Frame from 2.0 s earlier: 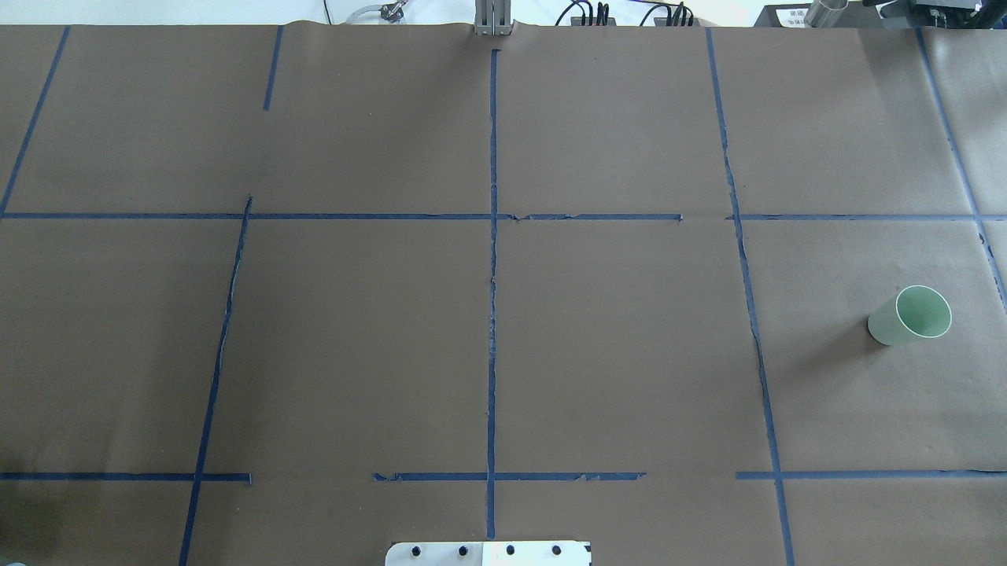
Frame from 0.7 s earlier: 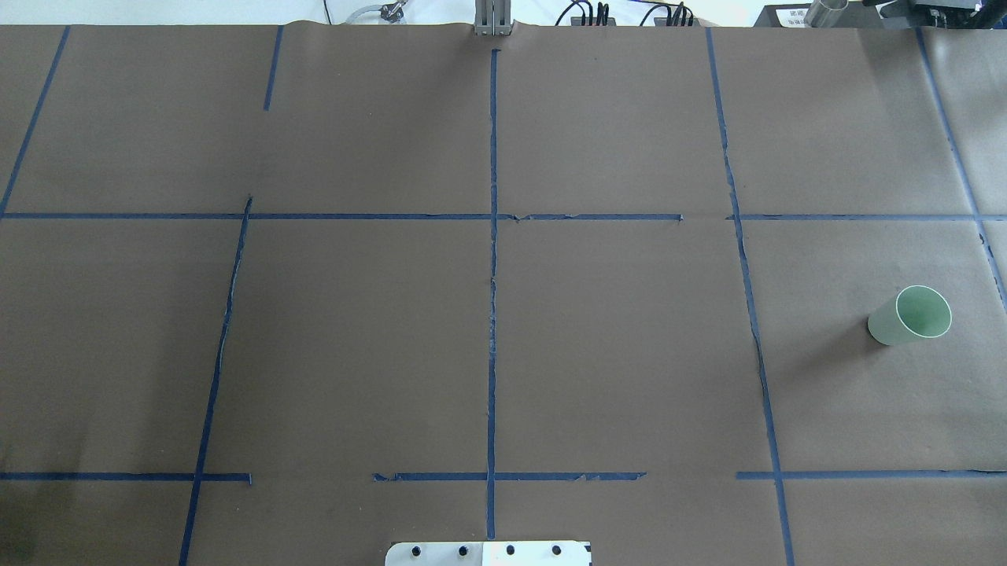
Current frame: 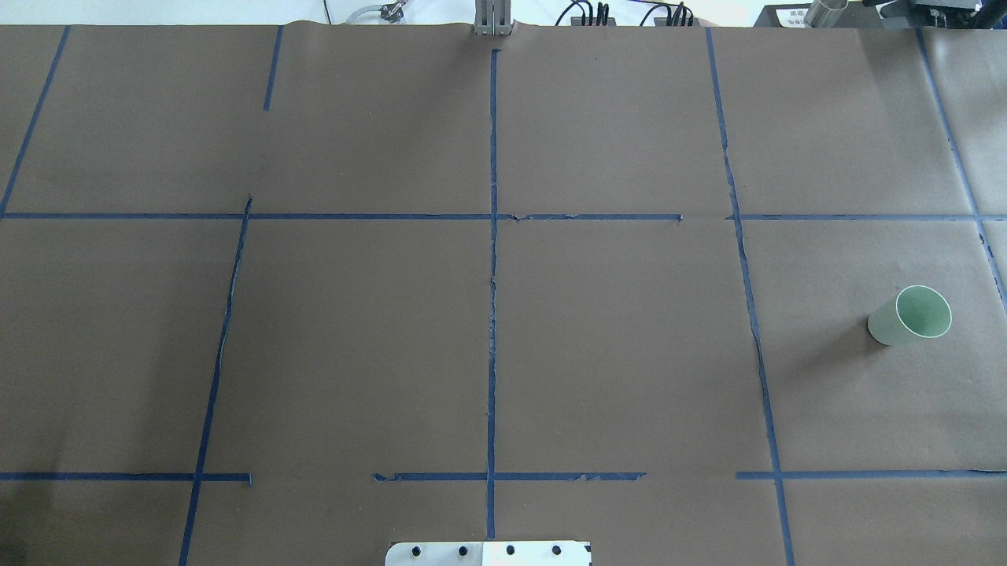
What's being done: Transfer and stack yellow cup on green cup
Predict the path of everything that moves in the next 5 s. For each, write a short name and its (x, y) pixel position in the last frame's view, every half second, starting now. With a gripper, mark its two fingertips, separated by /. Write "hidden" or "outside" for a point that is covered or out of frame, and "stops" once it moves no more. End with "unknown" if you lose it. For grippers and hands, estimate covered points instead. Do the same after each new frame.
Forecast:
yellow cup: hidden hidden hidden hidden hidden hidden hidden hidden (117, 93) (271, 68) (374, 75)
robot's left gripper: outside outside outside outside outside outside outside outside (104, 86)/(157, 97) (272, 43)/(320, 59) (365, 71)/(412, 86)
robot's right gripper: outside outside outside outside outside outside outside outside outside outside (1004, 186)/outside

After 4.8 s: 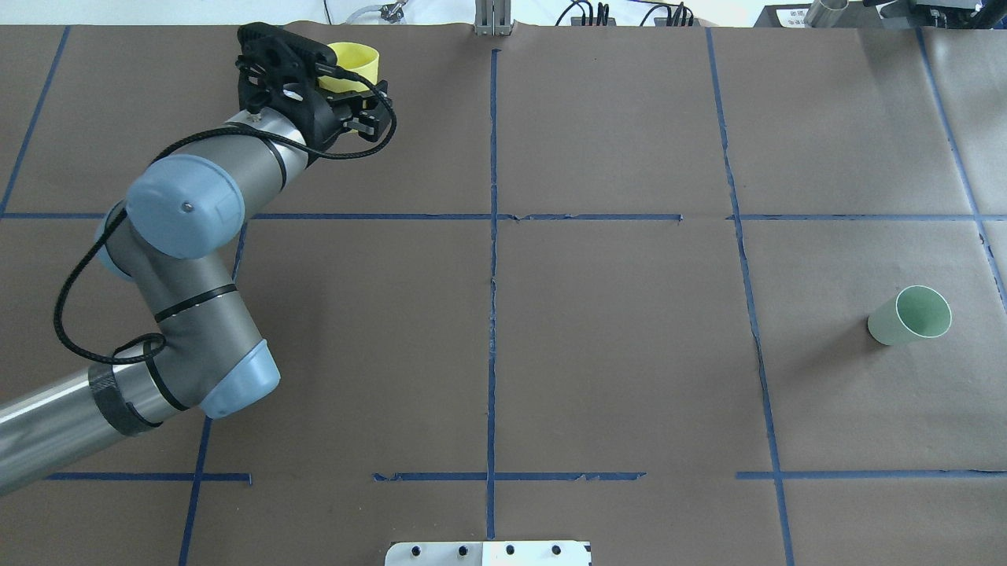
yellow cup: (351, 72) (399, 79) (457, 107) (475, 136) (488, 157) stops
robot's left gripper: (336, 66)/(382, 83) (387, 76)/(434, 86) (440, 108)/(486, 111) (468, 148)/(512, 149) (469, 154)/(513, 155) stops
robot's right gripper: outside (945, 159)/outside (806, 96)/(874, 113) (646, 31)/(718, 50) (533, 43)/(602, 54) (501, 110)/(563, 110) (504, 145)/(557, 141) (497, 152)/(548, 147) (500, 154)/(543, 151) (504, 157)/(532, 155) (500, 158)/(525, 156)

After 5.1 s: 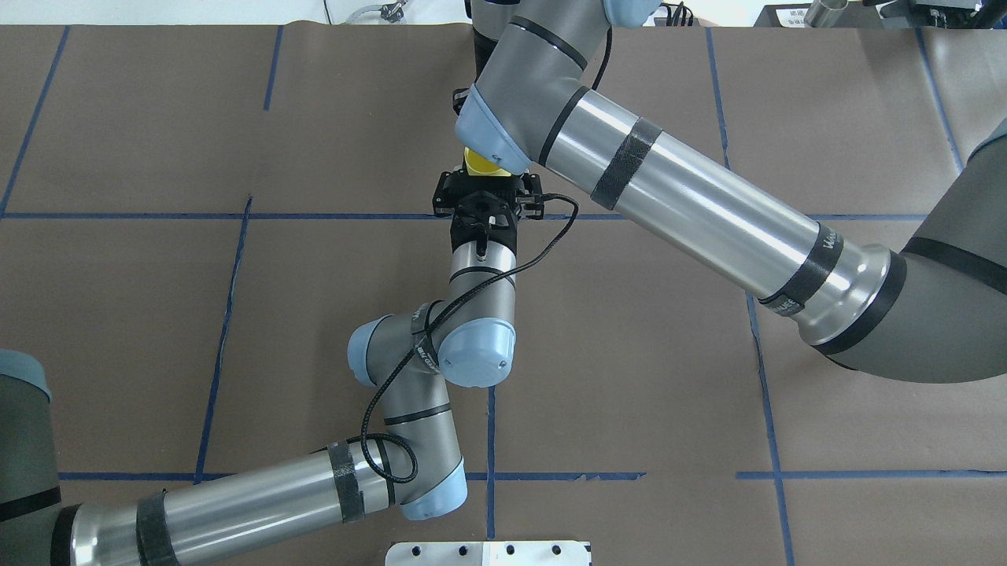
yellow cup: (488, 157) (488, 156) (486, 154) (483, 151) (483, 148) (477, 70) (518, 31) (604, 38) (722, 82) (837, 136) (929, 225)
robot's left gripper: (471, 155)/(515, 157) (471, 156)/(515, 157) (470, 155)/(513, 157) (464, 152)/(525, 160) (459, 153)/(521, 161) (449, 160)/(510, 168) (440, 151)/(501, 163) (378, 84)/(440, 102) (279, 80)/(336, 98) (207, 109)/(264, 122) (180, 140)/(237, 154)
robot's right gripper: (500, 159)/(525, 157) (504, 161)/(519, 160) (510, 160)/(512, 160) (509, 159)/(511, 159) (512, 153)/(513, 153) (505, 77)/(507, 77) (535, 1)/(537, 1) (633, 24)/(635, 24) (750, 75)/(752, 75) (864, 120)/(865, 120) (959, 214)/(961, 214)

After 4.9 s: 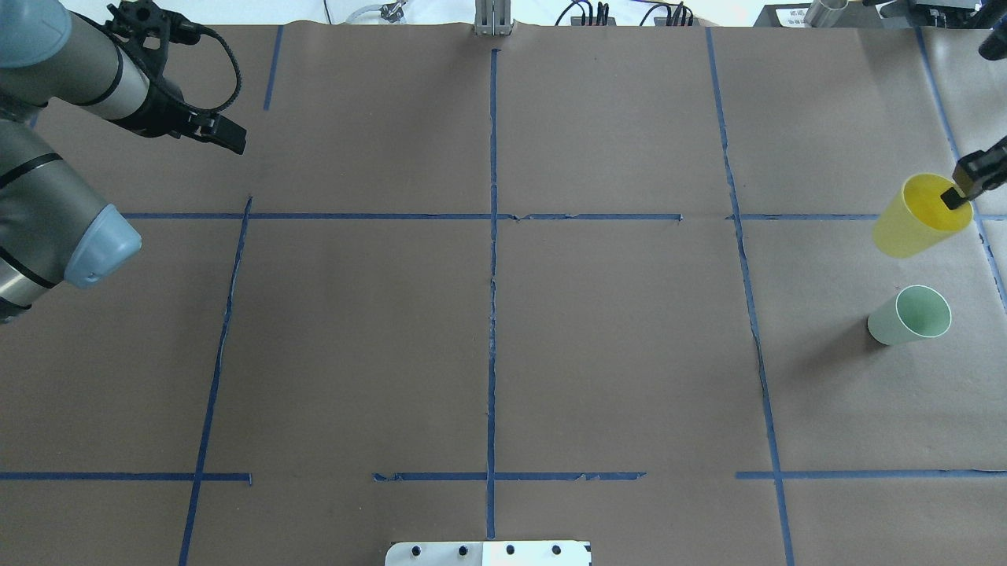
yellow cup: (922, 217) (968, 268) (962, 280) (954, 292) (946, 301) (936, 305) (925, 308) stops
robot's left gripper: (183, 134)/(240, 148) (165, 158)/(222, 171) (163, 159)/(220, 172) (163, 158)/(220, 171) (163, 158)/(220, 171) (163, 157)/(221, 171) (163, 158)/(220, 171) (108, 158)/(162, 175) outside outside outside
robot's right gripper: (946, 202)/(948, 201) (1000, 257)/(1002, 257) (990, 280)/(991, 279) (979, 290)/(981, 289) (973, 289)/(975, 289) (957, 281)/(962, 280) (947, 285)/(992, 269) outside outside outside outside

